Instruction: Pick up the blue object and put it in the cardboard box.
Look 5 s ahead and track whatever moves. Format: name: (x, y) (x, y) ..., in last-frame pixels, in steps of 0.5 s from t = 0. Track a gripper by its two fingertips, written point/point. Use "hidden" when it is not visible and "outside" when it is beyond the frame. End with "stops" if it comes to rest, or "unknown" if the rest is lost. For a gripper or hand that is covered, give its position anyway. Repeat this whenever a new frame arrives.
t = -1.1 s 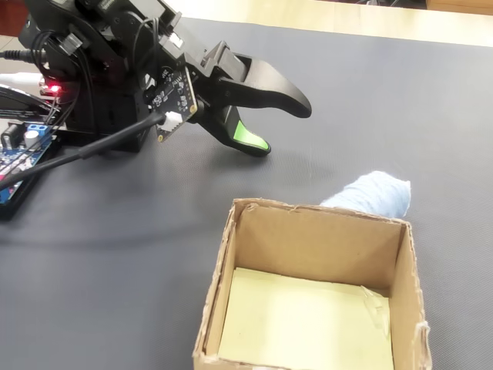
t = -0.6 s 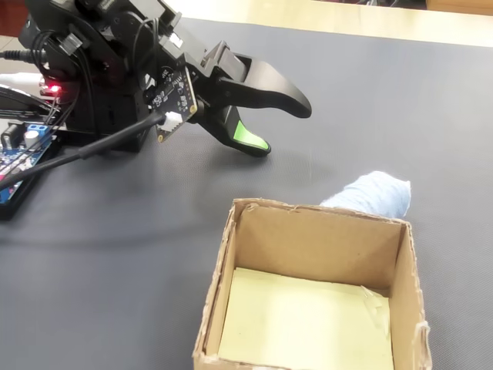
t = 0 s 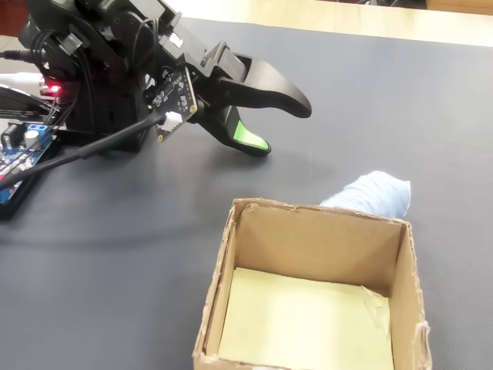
gripper: (297, 129)/(267, 150) (297, 130)/(267, 150) (297, 130)/(267, 150) (297, 130)/(267, 150) (297, 129)/(267, 150) (298, 128)/(269, 149) (311, 115)/(283, 139) (367, 86)/(333, 115) (397, 164)/(351, 171) (381, 217)/(346, 213) (381, 209)/(356, 211)

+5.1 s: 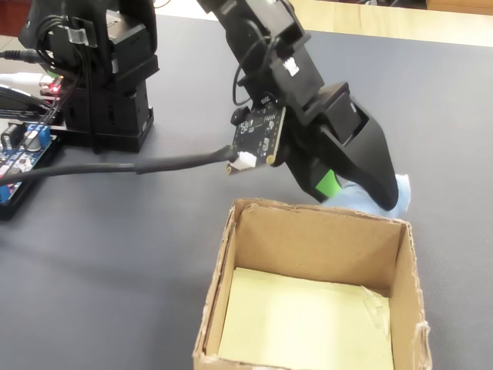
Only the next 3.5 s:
light blue yarn spool: (365, 203) (388, 143) (331, 215) (320, 315) (323, 307) (325, 302) stops
gripper: (391, 198)/(366, 202) (431, 125)/(404, 143) (363, 217)/(344, 226) (365, 212)/(333, 226) (414, 101)/(378, 139) (377, 72)/(347, 110) (320, 108)/(293, 135) (299, 126)/(270, 149)

